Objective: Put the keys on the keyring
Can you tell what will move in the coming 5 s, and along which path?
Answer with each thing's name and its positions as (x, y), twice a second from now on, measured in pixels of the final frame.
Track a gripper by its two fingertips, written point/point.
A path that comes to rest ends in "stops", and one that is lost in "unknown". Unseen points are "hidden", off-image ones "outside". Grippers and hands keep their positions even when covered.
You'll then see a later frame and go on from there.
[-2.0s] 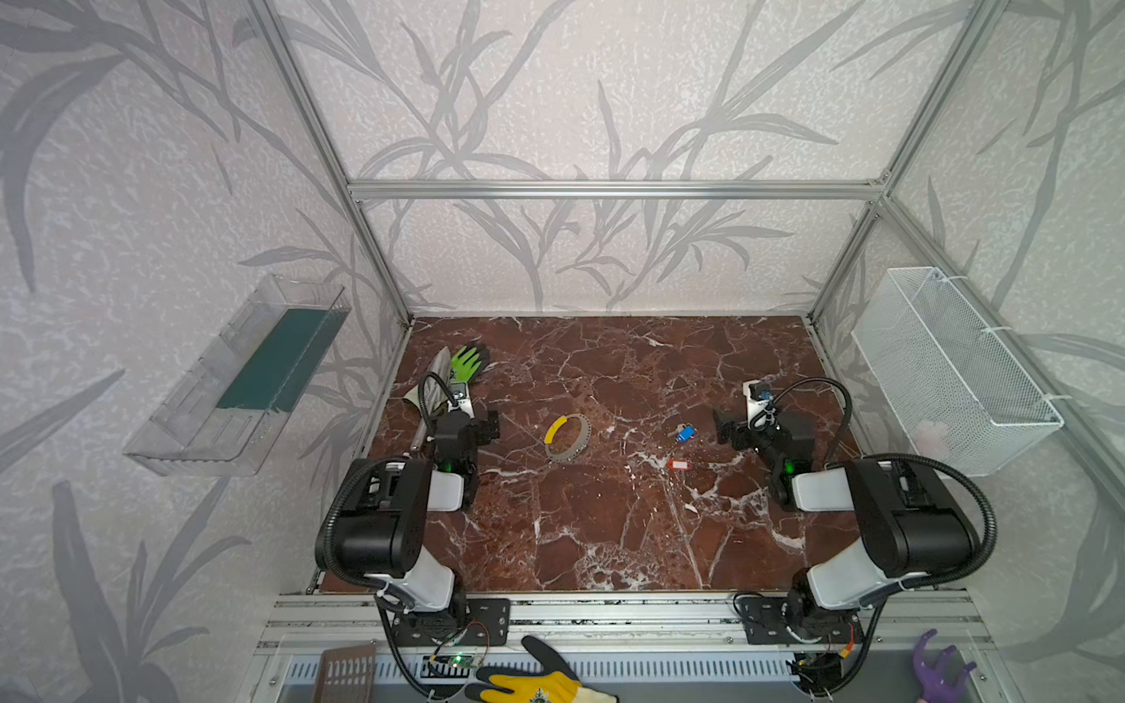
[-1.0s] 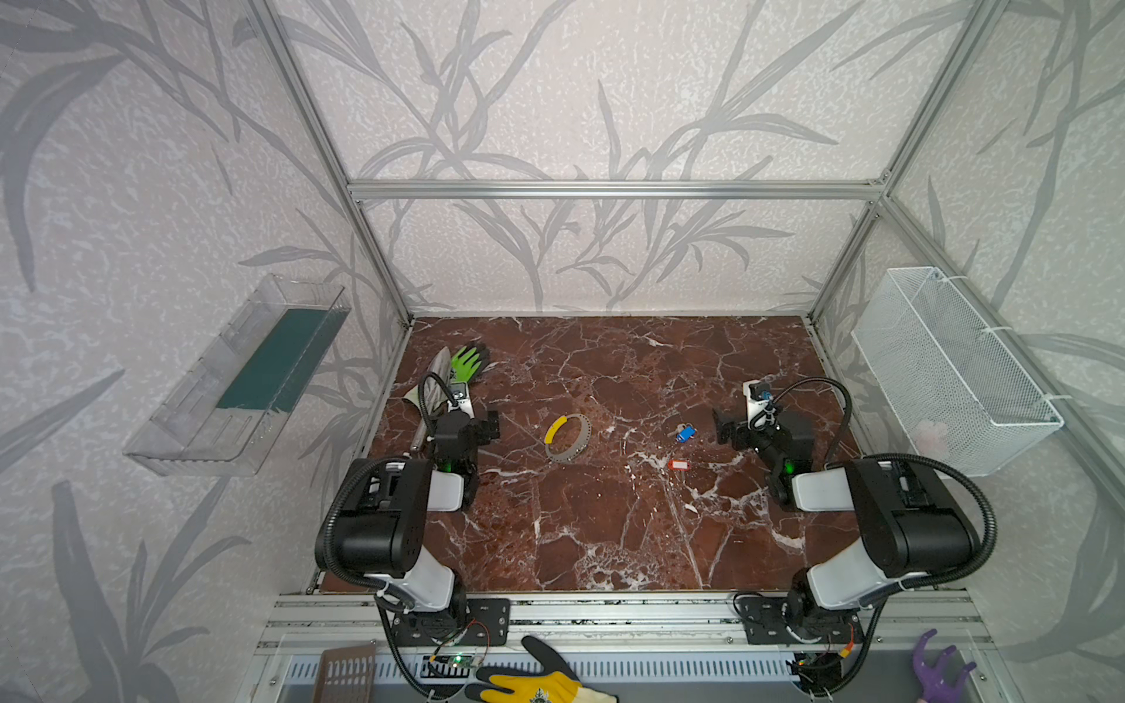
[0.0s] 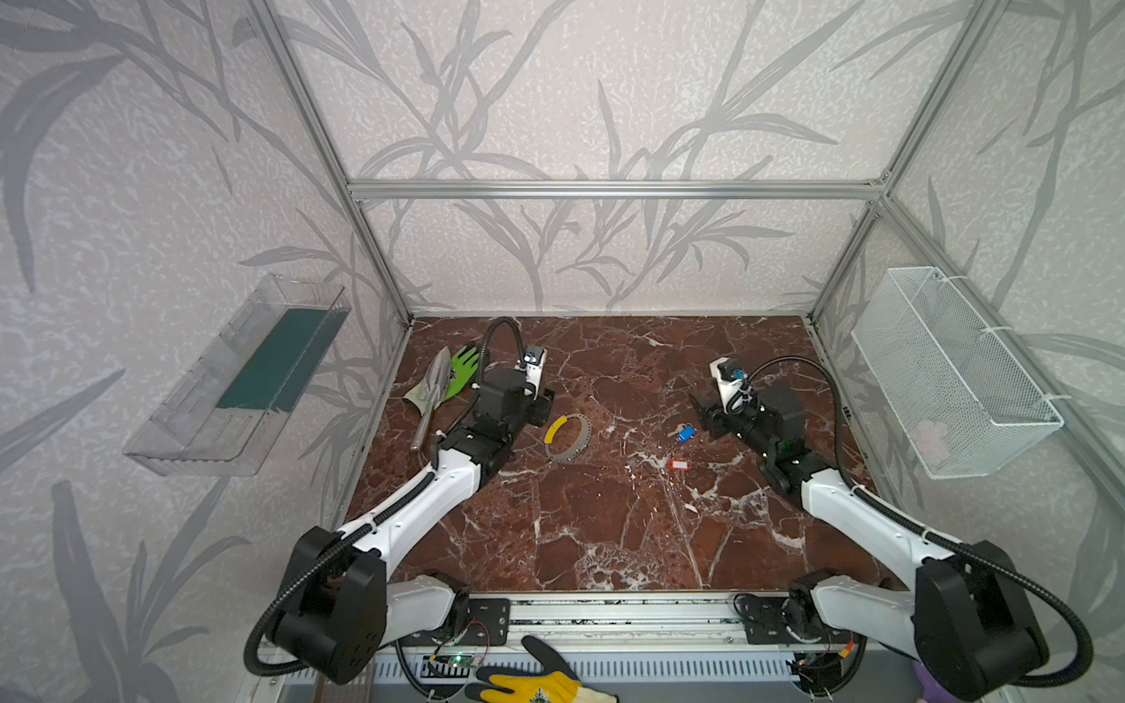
left gripper: (513, 388)/(552, 397) (544, 422)/(574, 429) (553, 438)/(578, 445) (557, 449)/(578, 454) (559, 455)/(576, 461) (561, 457)/(573, 462) (565, 458)/(570, 461) (571, 450)/(577, 454) (596, 440)/(602, 444) (619, 443)/(623, 448) (636, 447)/(638, 452)
right gripper: (693, 401)/(731, 390) (668, 431)/(699, 422) (661, 438)/(690, 429) (661, 438)/(689, 429) (661, 438)/(689, 429) (661, 438)/(689, 429) (661, 437)/(689, 429) (662, 436)/(691, 427) (661, 442)/(681, 431) (651, 454)/(665, 441) (647, 457)/(658, 446)

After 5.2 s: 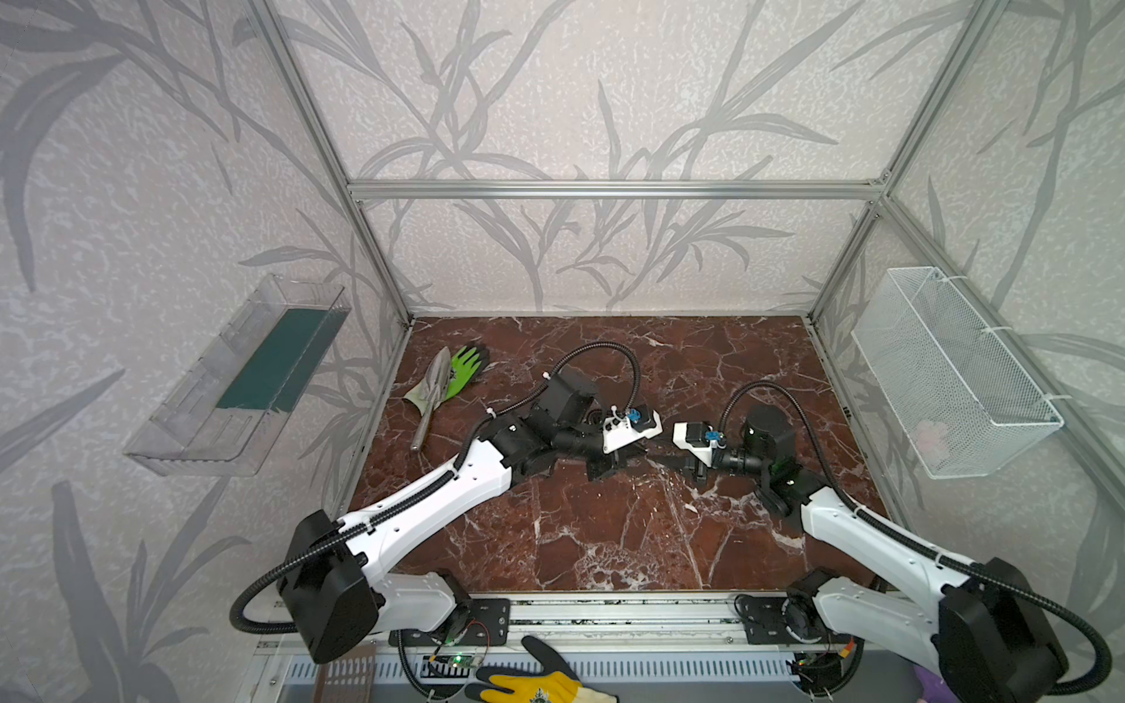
left gripper: (643, 448)/(645, 453) (648, 451)/(650, 456) (652, 452)/(654, 457) (650, 453)/(652, 458) (657, 452)/(658, 457) (662, 450)/(664, 456) (664, 448)/(666, 453) (661, 442)/(663, 447) (656, 434)/(657, 439) (666, 425)/(668, 430) (668, 425)/(670, 430)
right gripper: (647, 457)/(656, 446) (651, 456)/(658, 446) (654, 454)/(659, 446) (656, 452)/(660, 445) (657, 453)/(661, 446) (657, 453)/(661, 446) (663, 452)/(667, 445) (671, 450)/(676, 443) (678, 448)/(686, 439) (675, 440)/(679, 432) (671, 437)/(675, 430)

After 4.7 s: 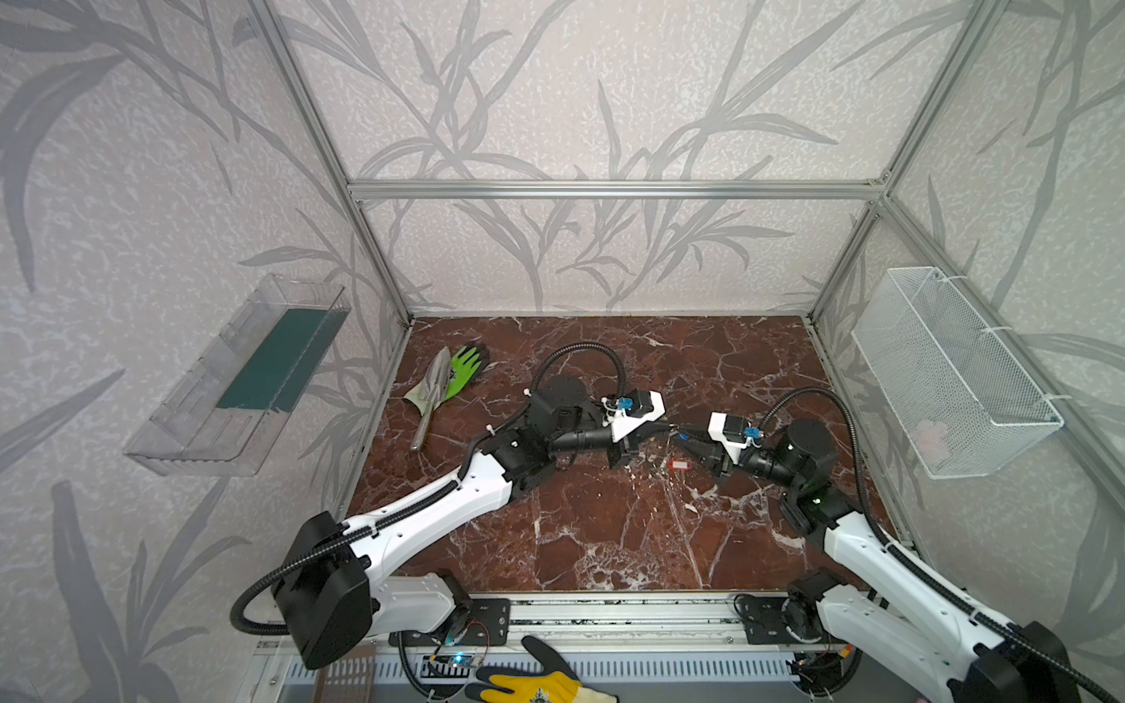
left gripper: (668, 424)/(670, 429) (668, 425)/(670, 431) (659, 424)/(660, 429) (649, 422)/(651, 427) (639, 415)/(640, 421) (636, 415)/(638, 420) (636, 416)/(638, 421) (636, 417)/(638, 422) (636, 417)/(638, 422) (636, 424)/(638, 429) (638, 430)/(639, 435)
right gripper: (673, 438)/(677, 431) (670, 436)/(673, 429) (678, 435)/(683, 428) (687, 434)/(692, 427) (707, 459)/(714, 445) (692, 467)/(697, 451) (687, 469)/(690, 455) (683, 466)/(685, 459) (679, 459)/(681, 455) (671, 451)/(673, 448) (668, 447)/(670, 444)

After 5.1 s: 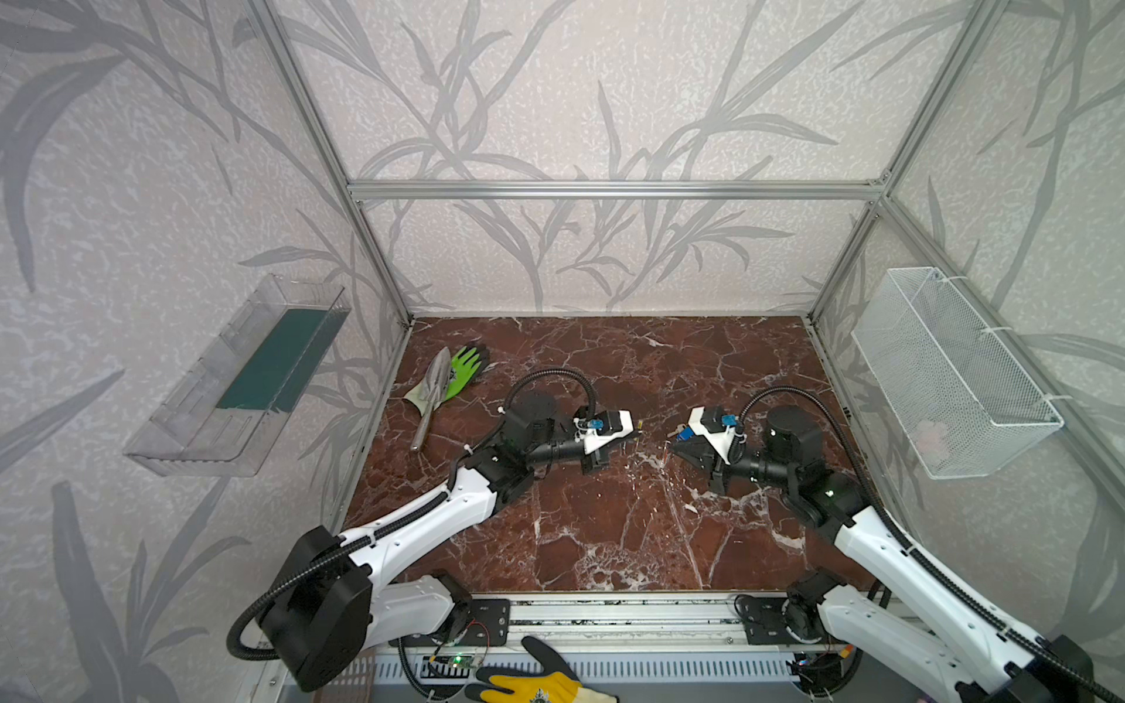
large metal keyring with yellow grip: (636, 445) (642, 450) (643, 450) (652, 453) (647, 453) (649, 457) (654, 457) (660, 457) (661, 458) (661, 460) hidden
left gripper: (638, 431)/(640, 436) (645, 439)/(647, 445) (645, 439)/(647, 445) (647, 446)/(649, 450) (645, 445)/(647, 450) (652, 445)/(654, 450) (655, 443)/(656, 448) (661, 443)/(661, 448) stops
right gripper: (668, 446)/(670, 443) (664, 445)/(666, 441) (661, 445)/(663, 441) (656, 448)/(658, 444) (650, 450)/(652, 445) (682, 465)/(687, 453) (672, 459)/(678, 447) stops

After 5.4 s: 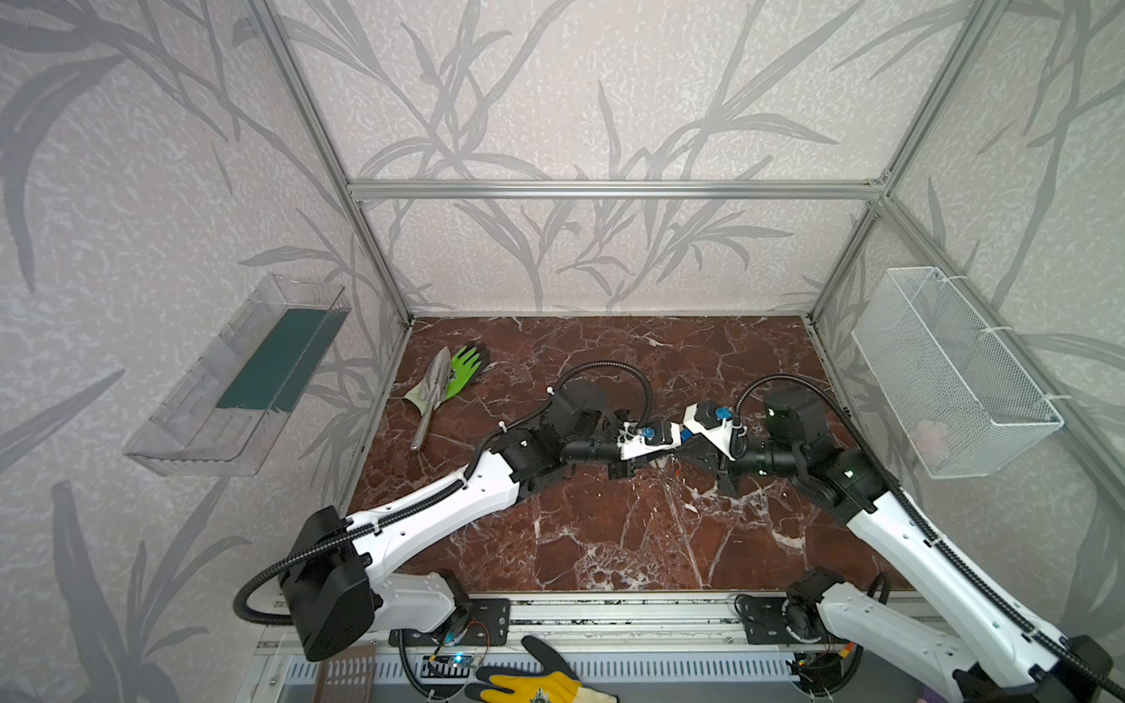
left gripper: (670, 448)/(672, 453) (672, 443)/(674, 448) (676, 425)/(678, 431) (678, 416)/(680, 421) (678, 419)/(680, 424) (678, 421)/(679, 426) (678, 423)/(678, 428) (680, 425)/(680, 430) (679, 428)/(679, 433) (683, 439)/(684, 444) (688, 443)/(689, 448)
right gripper: (673, 452)/(677, 445) (674, 451)/(678, 443) (678, 446)/(684, 436) (679, 441)/(686, 431) (681, 441)/(688, 430) (692, 446)/(699, 434) (687, 439)/(693, 428) (684, 434)/(688, 427) (682, 434)/(686, 427) (685, 443)/(688, 436) (688, 445)/(691, 438)

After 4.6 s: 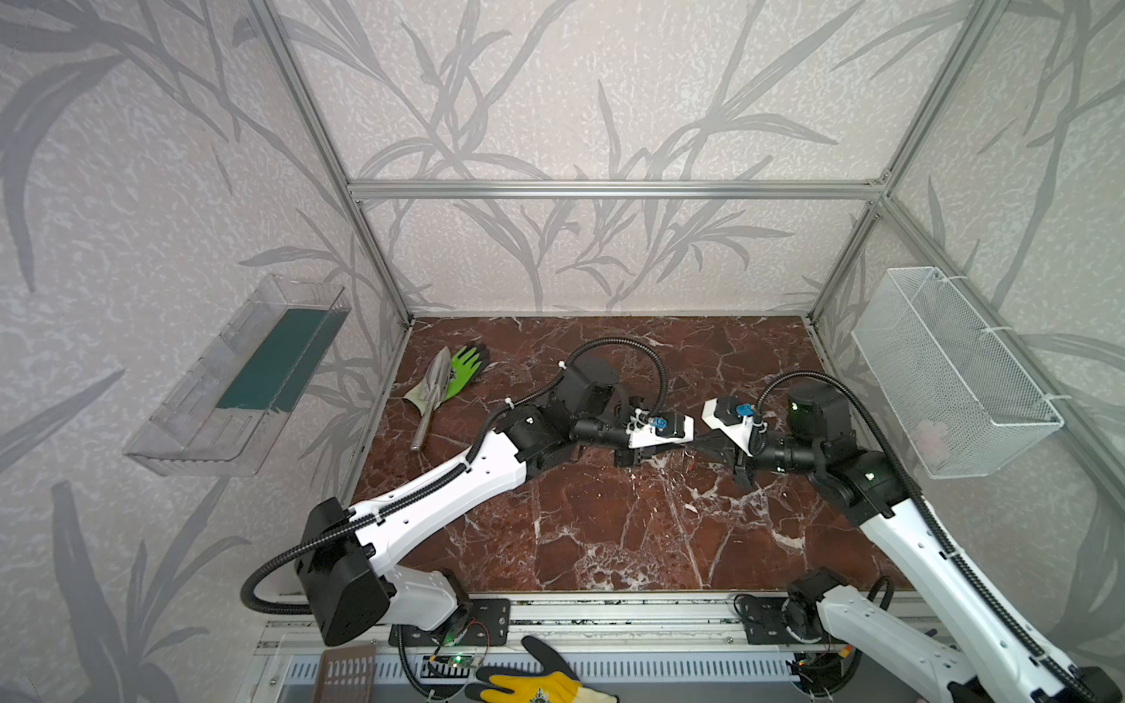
left gripper: (684, 441)/(686, 446) (688, 443)/(690, 448) (690, 442)/(692, 447) (693, 438)/(695, 443) (699, 429)/(701, 434) (700, 425)/(701, 431) (696, 425)/(696, 430) (691, 424)/(691, 429) stops
right gripper: (686, 445)/(689, 438) (688, 445)/(692, 438) (688, 445)/(692, 438) (691, 444)/(695, 437) (701, 442)/(706, 435) (702, 441)/(707, 433) (702, 441)/(709, 429) (707, 441)/(715, 424) (698, 434)/(701, 422) stops

